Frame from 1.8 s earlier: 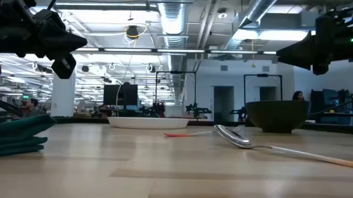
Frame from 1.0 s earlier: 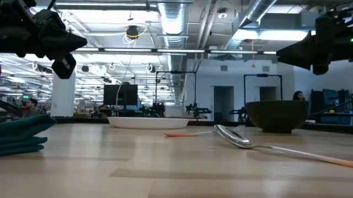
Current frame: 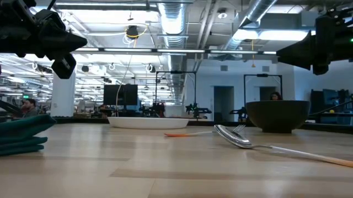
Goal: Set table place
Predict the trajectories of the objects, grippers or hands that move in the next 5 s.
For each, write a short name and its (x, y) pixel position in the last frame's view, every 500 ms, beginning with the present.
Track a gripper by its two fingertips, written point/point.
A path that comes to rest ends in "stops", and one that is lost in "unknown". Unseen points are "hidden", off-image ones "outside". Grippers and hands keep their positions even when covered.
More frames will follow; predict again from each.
robot's left gripper: (85, 43)/(85, 43) (85, 43)/(85, 43) (87, 44)/(87, 44) (89, 46)/(89, 46) (90, 46)/(90, 46) (91, 47)/(91, 47) (96, 55)/(93, 46) (98, 57)/(101, 52) (114, 67)/(119, 65) (114, 99)/(120, 99) (122, 117)/(127, 118)

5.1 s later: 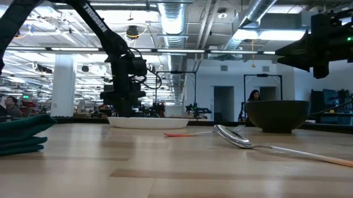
white plate: (148, 123) (152, 122) (156, 122) (160, 121) (168, 122) (177, 123) (183, 124) stops
robot's left gripper: (122, 118)/(127, 118) (121, 120)/(126, 120) (122, 121)/(123, 121) (136, 115)/(136, 115) (152, 105)/(152, 105) (156, 114)/(156, 114) (156, 115)/(159, 114) (158, 96)/(161, 94) (172, 61)/(174, 59) (147, 33)/(149, 30) (124, 44)/(125, 41)
robot's right gripper: (276, 53)/(278, 60) (276, 53)/(278, 60) (276, 53)/(278, 61) (276, 54)/(278, 61) (276, 54)/(278, 61) (276, 54)/(278, 61) (276, 55)/(278, 62) (276, 54)/(278, 60) (280, 34)/(282, 41) (284, 39)/(289, 47) (289, 60)/(299, 66)

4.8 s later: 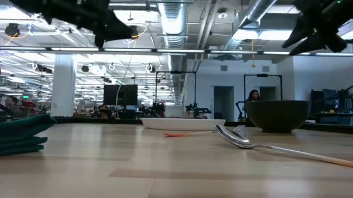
dark green bowl: (277, 115) (277, 115) (277, 115) (279, 115) (275, 115) (248, 91) (211, 64) (191, 93) (187, 106) (185, 106) (185, 109)
robot's left gripper: (130, 37)/(132, 34) (122, 53)/(123, 49) (121, 55)/(122, 52) (120, 58)/(121, 54) (120, 60)/(121, 56) (119, 61)/(121, 58) (116, 67)/(118, 64) (115, 69)/(117, 66) (113, 72)/(115, 70) stops
robot's right gripper: (283, 48)/(290, 55) (294, 75)/(306, 78) (296, 94)/(309, 94) (296, 115)/(309, 114) (295, 120)/(296, 120) (261, 88)/(262, 88) (216, 65)/(216, 65) (203, 102)/(203, 102) (198, 109)/(198, 109) stops

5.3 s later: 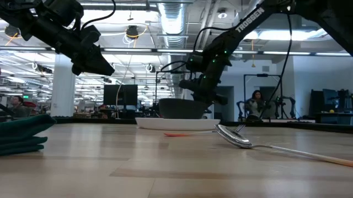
robot's left gripper: (111, 74)/(113, 72) (110, 76)/(112, 74) (110, 76)/(112, 74) (110, 76)/(112, 73) (110, 76)/(112, 74) (110, 76)/(112, 74) (107, 80)/(109, 78) (109, 77)/(111, 75) (113, 72)/(114, 69) stops
robot's right gripper: (196, 122)/(196, 122) (193, 116)/(195, 116) (192, 115)/(193, 116) (186, 112)/(188, 113) (182, 109)/(190, 112) (187, 85)/(195, 88) (216, 66)/(218, 72) (231, 49)/(235, 58) (237, 94)/(247, 100) (233, 111)/(244, 117) (232, 132)/(245, 136)

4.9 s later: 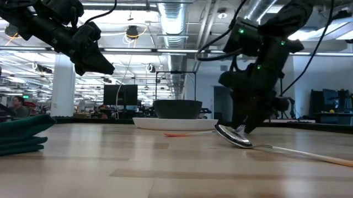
fork with red handle: (205, 133) (207, 131) (210, 131) (211, 131) (213, 132) (214, 132) (216, 132) (217, 132) (217, 132) (216, 129) (222, 121)
robot's right gripper: (232, 130)/(245, 134) (233, 130)/(241, 134) (238, 132)/(243, 135) (239, 132)/(244, 135) (237, 132)/(241, 134) (241, 133)/(246, 135) (245, 135)/(253, 138) (246, 134)/(262, 141) (249, 136)/(262, 141) (251, 137)/(258, 140) (252, 138)/(253, 138)

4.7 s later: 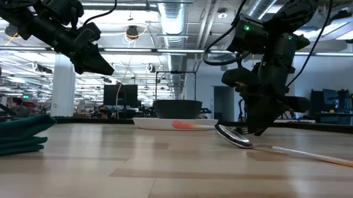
fork with red handle: (216, 128) (226, 116) (236, 105) (251, 82) (252, 99) (247, 107) (243, 114) (240, 118) (235, 118) (234, 119) (238, 122)
robot's right gripper: (251, 137)/(257, 139) (252, 138)/(252, 138) (274, 102)/(274, 102) (272, 69)/(272, 69) (259, 86)/(259, 86) (256, 95)/(256, 95) (245, 106)/(245, 106) (243, 110)/(243, 110) (240, 111)/(240, 111) (236, 112)/(235, 112) (242, 118)/(242, 118)

